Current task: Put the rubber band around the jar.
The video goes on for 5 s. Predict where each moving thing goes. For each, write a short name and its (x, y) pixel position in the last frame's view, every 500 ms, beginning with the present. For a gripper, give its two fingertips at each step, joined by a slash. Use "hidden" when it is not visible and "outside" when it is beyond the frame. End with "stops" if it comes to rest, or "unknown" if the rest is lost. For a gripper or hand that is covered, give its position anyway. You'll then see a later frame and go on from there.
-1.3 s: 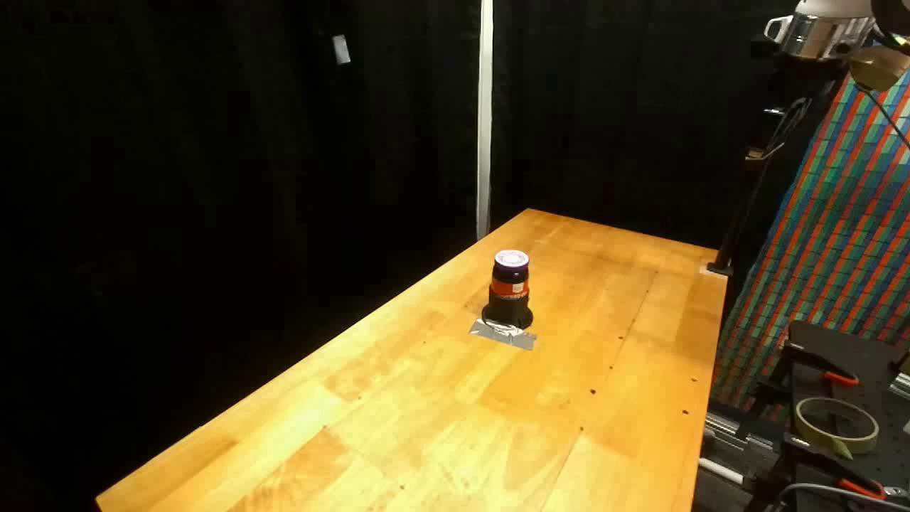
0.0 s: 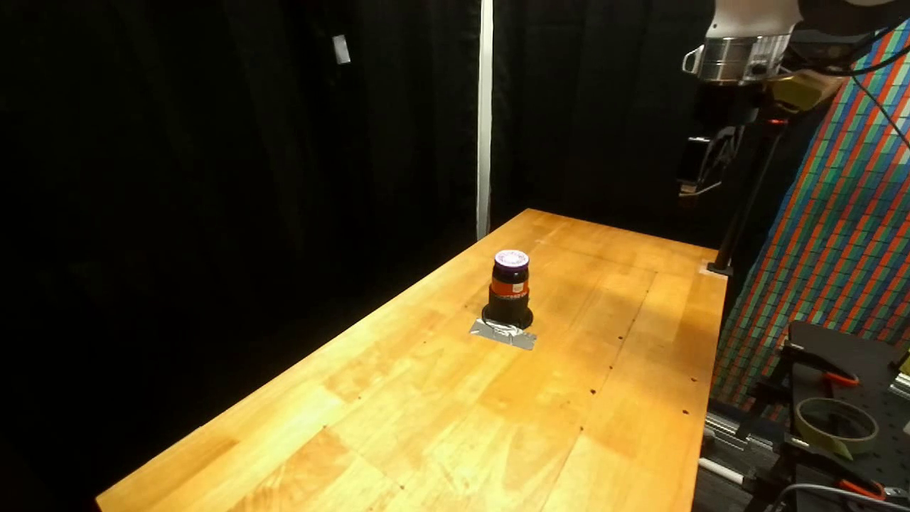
thin tan rubber band: (700, 189) (607, 204) (550, 223) (520, 238) (511, 250) (504, 262) (505, 268) (517, 270) (523, 273) stops
gripper: (710, 187)/(688, 204) (620, 203)/(590, 216) (566, 213)/(537, 227) (531, 228)/(502, 244) (516, 237)/(488, 255) (515, 249)/(487, 268) (516, 256)/(488, 274) (530, 260)/(503, 280) (543, 265)/(518, 285) (556, 272)/(538, 287) (552, 279)/(549, 282)

